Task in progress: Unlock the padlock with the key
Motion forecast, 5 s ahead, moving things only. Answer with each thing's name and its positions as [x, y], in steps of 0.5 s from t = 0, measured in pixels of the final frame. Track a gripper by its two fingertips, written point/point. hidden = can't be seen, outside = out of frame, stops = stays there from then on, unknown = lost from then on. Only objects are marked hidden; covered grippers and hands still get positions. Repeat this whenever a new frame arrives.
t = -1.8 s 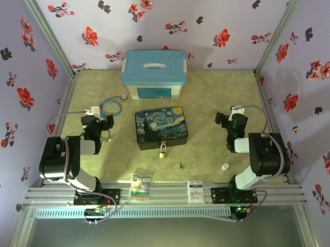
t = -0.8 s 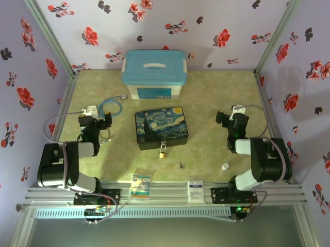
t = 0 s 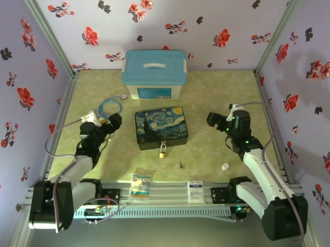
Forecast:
small metal key: [181, 166] hidden hidden hidden hidden hidden hidden [177, 148] [175, 147] [176, 144] [173, 136]
robot's left gripper: [105, 120]/[118, 114] [129, 135]/[141, 132] [143, 148]/[157, 146] [144, 145]/[157, 143] [144, 146]/[157, 144] [145, 146]/[158, 143] [154, 141]/[165, 139] [169, 140]/[176, 139] [175, 140]/[176, 139] [174, 136]/[174, 136] [172, 131]/[172, 131]
robot's right gripper: [211, 114]/[227, 119] [186, 145]/[199, 144] [178, 166]/[189, 162] [178, 169]/[187, 165] [179, 168]/[184, 165] [183, 168]/[183, 168] [185, 159]/[185, 159] [178, 147]/[178, 147] [175, 147]/[175, 147] [177, 142]/[186, 141] [174, 134]/[175, 134]

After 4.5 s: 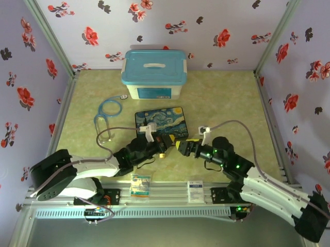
small metal key: [176, 144] [173, 136] [172, 132] [173, 129] [174, 128] [175, 129] [180, 134] [184, 140] [185, 142] [186, 144] [187, 145]
robot's left gripper: [174, 137]/[174, 137] [172, 131]/[172, 131] [174, 121]/[174, 121] [176, 121]/[176, 121] [176, 122]/[176, 122] [174, 124]/[176, 123] [159, 132]/[167, 129] [151, 153]/[161, 152] [155, 153]/[165, 153] [161, 154]/[167, 155] [165, 153]/[167, 154]
robot's right gripper: [177, 143]/[186, 141] [174, 134]/[176, 135] [174, 131]/[174, 131] [175, 129]/[174, 129] [175, 128]/[174, 128] [176, 129]/[176, 129] [183, 135]/[183, 135] [187, 141]/[187, 141] [187, 144]/[187, 144] stops

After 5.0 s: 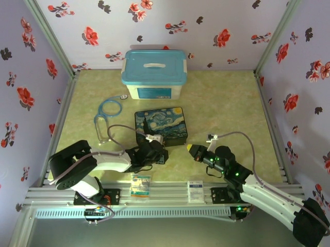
small metal key: [187, 145] [186, 147] [185, 149] [185, 147] [182, 146] [181, 144] [182, 141] [183, 138] stops
brass padlock: [162, 151] [165, 146] [168, 142] [170, 141] [171, 141] [172, 139] [174, 137] [175, 135] stops
Starry Night tin box: [161, 128] [161, 124] [160, 120] [163, 120] [166, 122] [167, 122] stops
robot's left gripper: [165, 153]/[167, 154] [165, 153]/[167, 153] [170, 146]/[171, 145] [173, 143]/[173, 142] [173, 144]/[174, 143] [175, 138]/[176, 137] [176, 136]/[176, 135] [177, 135]/[177, 134] [177, 135]/[177, 134] [177, 135]/[177, 134] [180, 135]/[180, 134]
robot's right gripper: [189, 146]/[189, 146] [190, 148]/[190, 148] [188, 153]/[188, 153] [188, 148]/[188, 148] [182, 147]/[182, 147] [184, 141]/[184, 141] [187, 141]/[187, 141] [185, 139]/[185, 139] stops

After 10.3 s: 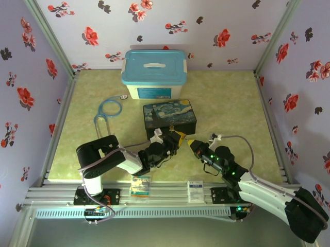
small metal key: [187, 140] [187, 140] [187, 140] [187, 140] [188, 140] [189, 140] [190, 139] [193, 139] [196, 138] [194, 139] [194, 142]
brass padlock: [179, 134] [179, 134] [179, 135] [179, 135] [180, 135] [181, 134] [183, 134] [185, 135] [190, 134] [188, 136] [187, 139]
Starry Night tin box: [170, 119] [170, 119] [170, 119] [170, 119] [171, 119] [172, 119] [174, 119] [177, 120] [183, 120] stops
robot's left gripper: [182, 135]/[182, 134] [182, 135]/[182, 134] [182, 136]/[182, 134] [182, 137]/[182, 136] [184, 136]/[184, 135] [185, 137]/[185, 136] [186, 137]/[187, 135] [189, 138]/[189, 137] [193, 137]/[193, 135] [192, 137]/[192, 136] [190, 142]/[190, 141]
robot's right gripper: [189, 141]/[189, 141] [189, 142]/[189, 142] [189, 142]/[189, 142] [189, 142]/[189, 142] [190, 141]/[190, 141] [190, 141]/[190, 141] [192, 140]/[192, 140] [195, 140]/[195, 140] [197, 139]/[197, 139] [194, 139]/[195, 141] [195, 142]/[197, 145]

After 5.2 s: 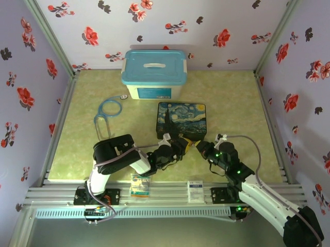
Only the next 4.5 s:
small metal key: [194, 144] [191, 144] [188, 144] [187, 141] [188, 139] [188, 139] [187, 139] [186, 144] stops
brass padlock: [187, 140] [183, 140] [180, 140] [181, 137] [183, 135] [182, 135] [181, 136] [179, 140] stops
robot's left gripper: [190, 142]/[190, 141] [189, 142]/[189, 141] [182, 142]/[182, 140] [182, 142]/[182, 141] [185, 137]/[185, 136] [185, 136]/[185, 135] [186, 139]/[186, 137] [182, 142]/[182, 141] stops
robot's right gripper: [196, 143]/[196, 144] [194, 144]/[194, 144] [194, 141]/[200, 143] [184, 144]/[188, 146] [188, 140]/[188, 140] [187, 139]/[187, 140] [189, 142]/[195, 143] [188, 144]/[193, 142] [184, 148]/[188, 145] [184, 146]/[187, 144]

